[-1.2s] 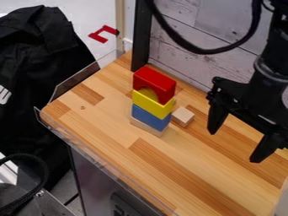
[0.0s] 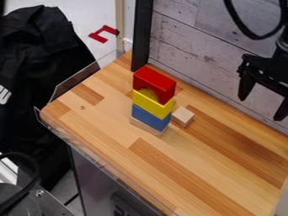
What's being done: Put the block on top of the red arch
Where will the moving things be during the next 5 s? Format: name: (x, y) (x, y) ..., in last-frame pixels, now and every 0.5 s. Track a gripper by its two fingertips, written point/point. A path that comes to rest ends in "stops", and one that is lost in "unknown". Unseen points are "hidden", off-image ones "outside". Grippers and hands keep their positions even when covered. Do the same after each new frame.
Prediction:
small plain wooden block: (183, 116) (183, 116) (183, 116) (183, 116) (183, 116) (183, 116) (183, 116) (186, 114) (193, 110) (199, 106) (195, 95)
black robot gripper: (242, 100)/(276, 120) (214, 95)/(244, 113) (187, 80)/(215, 96) (174, 79)/(201, 95) (173, 89)/(201, 104) (174, 99)/(202, 113) (173, 109)/(201, 123) (175, 111)/(202, 125) (181, 107)/(206, 120) (186, 104)/(211, 115) (182, 93)/(206, 103)

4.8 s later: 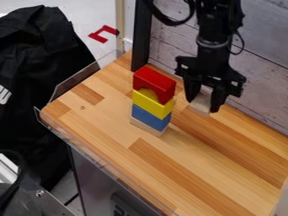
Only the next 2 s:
small plain wooden block: (202, 104) (183, 82) (164, 60) (156, 73) (153, 76)
black robot gripper: (189, 101)/(213, 112) (170, 79)/(195, 90) (150, 57)/(177, 68) (142, 69)/(168, 81) (139, 73)/(164, 84)

